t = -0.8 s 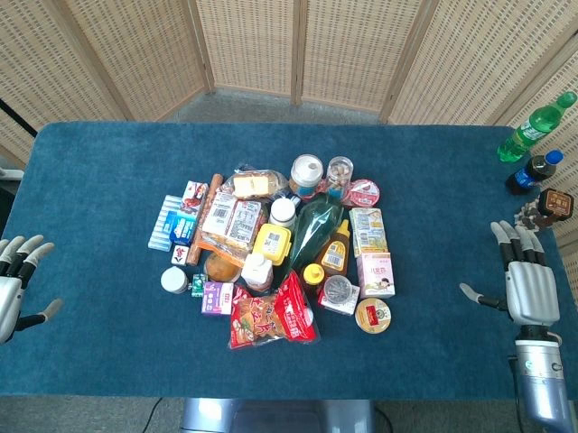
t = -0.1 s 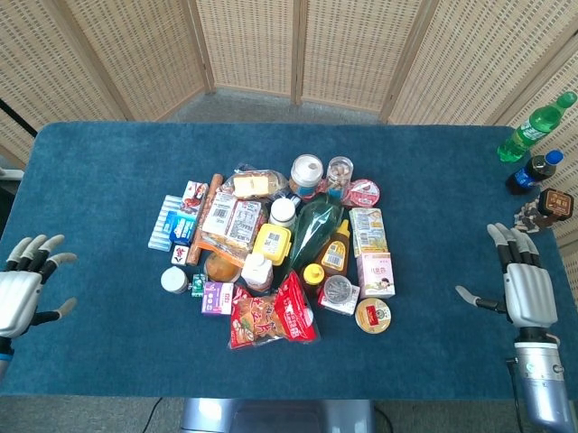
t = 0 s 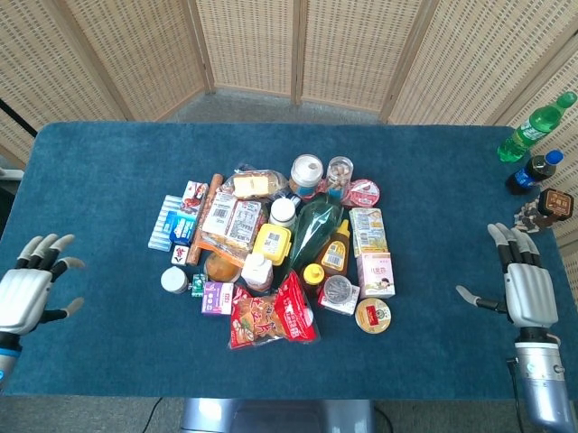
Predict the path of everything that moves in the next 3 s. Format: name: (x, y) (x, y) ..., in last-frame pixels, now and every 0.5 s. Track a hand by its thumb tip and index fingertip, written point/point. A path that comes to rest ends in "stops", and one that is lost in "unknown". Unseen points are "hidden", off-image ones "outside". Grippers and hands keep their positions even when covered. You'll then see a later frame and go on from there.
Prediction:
small white bottle with pink label: (174, 281) (174, 281) (174, 281) (171, 282) (166, 275) (153, 256) (139, 236)
left robot hand: (81, 300)/(83, 265) (125, 297)/(133, 261) (162, 295)/(174, 259) (171, 296)/(181, 267) (167, 290)/(174, 261) (154, 272)/(160, 242) (141, 253)/(144, 221)
right robot hand: (458, 288)/(490, 226) (465, 288)/(500, 227) (476, 289)/(514, 229) (484, 291)/(525, 231) (484, 291)/(525, 231) (481, 291)/(522, 232) (479, 291)/(518, 233)

